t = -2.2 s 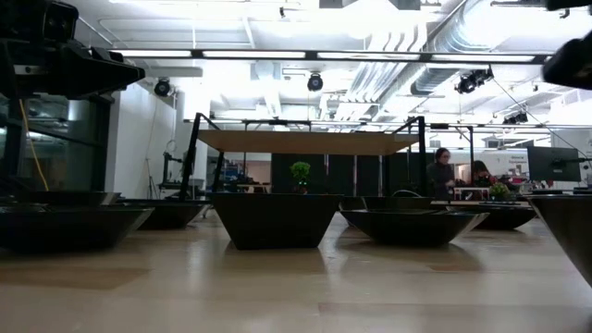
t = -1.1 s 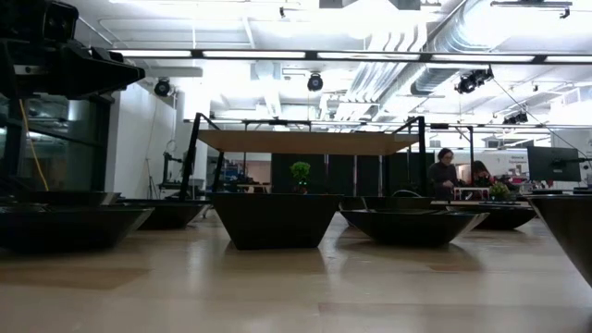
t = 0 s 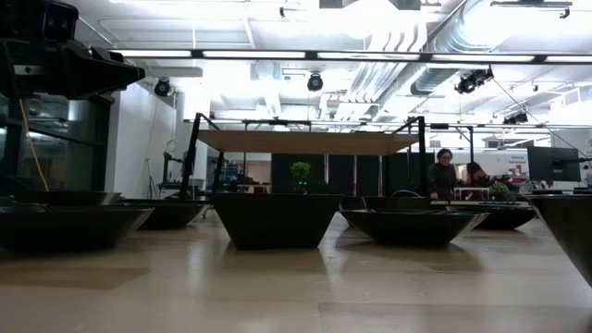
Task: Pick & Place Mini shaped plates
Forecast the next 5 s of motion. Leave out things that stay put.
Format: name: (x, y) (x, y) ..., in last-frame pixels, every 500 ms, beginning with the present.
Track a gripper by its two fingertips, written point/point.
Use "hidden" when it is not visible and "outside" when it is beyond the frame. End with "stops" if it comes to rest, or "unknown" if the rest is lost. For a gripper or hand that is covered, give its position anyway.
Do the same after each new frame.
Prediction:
small black square plate: hidden hidden (460, 19) (383, 60) (366, 78) (362, 108) (366, 120) (362, 129) stops
robot's right gripper: outside outside (471, 55)/(471, 55) (389, 72)/(389, 72) (370, 84)/(370, 85) (372, 115)/(372, 116) (376, 120)/(377, 121) (373, 128)/(375, 131) (370, 119)/(375, 124) (353, 114)/(354, 116) (337, 111)/(336, 111)

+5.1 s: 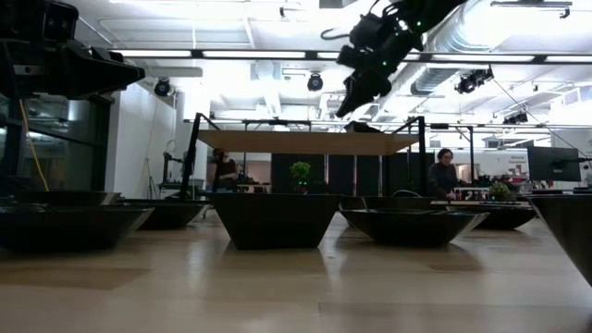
small black square plate: (364, 129) (370, 131) (377, 134) stops
robot's right gripper: (338, 118)/(337, 117) (344, 130)/(343, 130) (349, 123)/(348, 123) (361, 91)/(359, 93) (426, 94)/(420, 99) (483, 155)/(478, 158) (493, 189)/(486, 187) (494, 221)/(484, 214) (489, 222)/(481, 216) (489, 222)/(482, 216) (489, 221)/(487, 220)

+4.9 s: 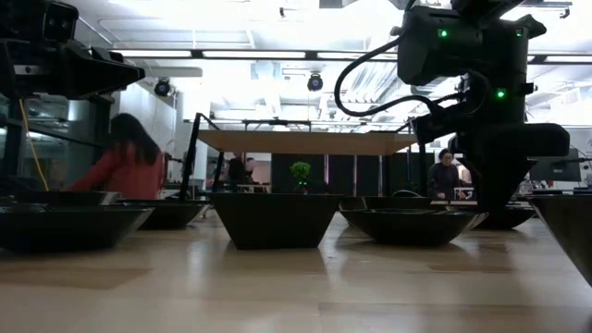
black oval mini plate: (493, 216) (492, 216) (461, 175) (405, 126) (345, 106) (325, 115) (325, 123) (321, 130) stops
robot's right gripper: (490, 222)/(487, 220) (488, 220)/(488, 220) (464, 173)/(464, 173) (404, 110)/(404, 110) (340, 96)/(340, 96) (327, 113)/(327, 113) (328, 122)/(328, 122) (327, 126)/(327, 126) (326, 130)/(326, 130) (328, 128)/(324, 124) (349, 103)/(343, 100)

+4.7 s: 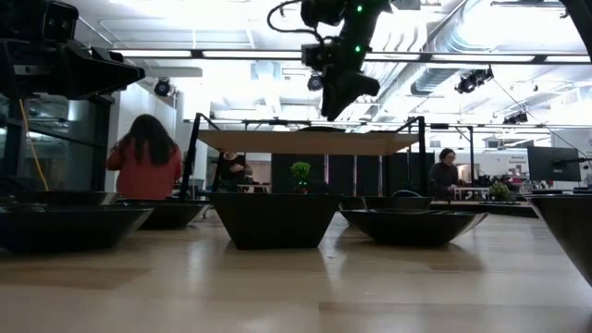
black oval mini plate: (413, 227) (413, 227) (413, 227) (413, 227) (413, 227) (413, 227) (413, 227) (412, 226) (410, 226) (409, 225) (414, 211)
robot's right gripper: (330, 121)/(325, 116) (360, 97)/(353, 96) (390, 85)/(382, 87) (424, 63)/(412, 70) (494, 119)/(458, 124) (501, 198)/(460, 192) (493, 226)/(451, 215) (477, 240)/(439, 225) (479, 241)/(442, 226) (474, 236)/(464, 233) (483, 217)/(483, 217)

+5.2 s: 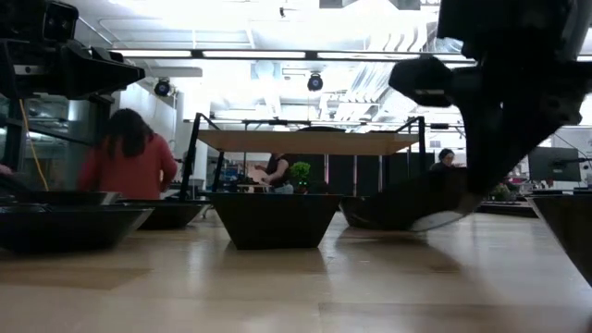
black oval mini plate: (416, 202) (388, 132) (372, 116) (356, 99) (340, 82) (329, 89) (314, 93) (314, 110) (315, 116) (317, 123) (317, 127)
robot's right gripper: (476, 196)/(475, 196) (438, 130)/(438, 129) (368, 80)/(368, 80) (349, 85)/(349, 85) (361, 83)/(361, 83) (342, 90)/(342, 90) (327, 96)/(327, 96) (323, 113)/(323, 113) (325, 123)/(325, 123) (329, 125)/(329, 125) (331, 126)/(329, 123)

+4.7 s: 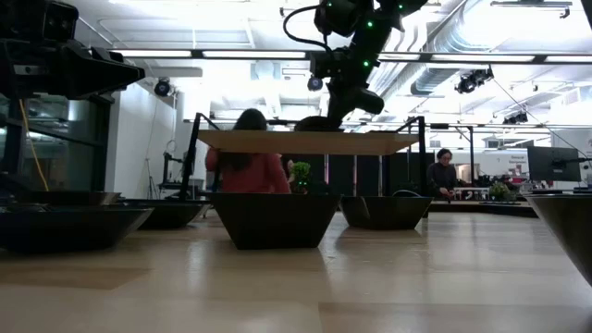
robot's right gripper: (329, 125)/(329, 124) (331, 123)/(328, 118) (329, 106)/(326, 101) (340, 95)/(335, 90) (333, 94)/(328, 90) (297, 131)/(293, 126) (288, 173)/(286, 168) (282, 199)/(280, 192) (284, 208)/(282, 202) (283, 215)/(281, 208) (281, 223)/(280, 215)

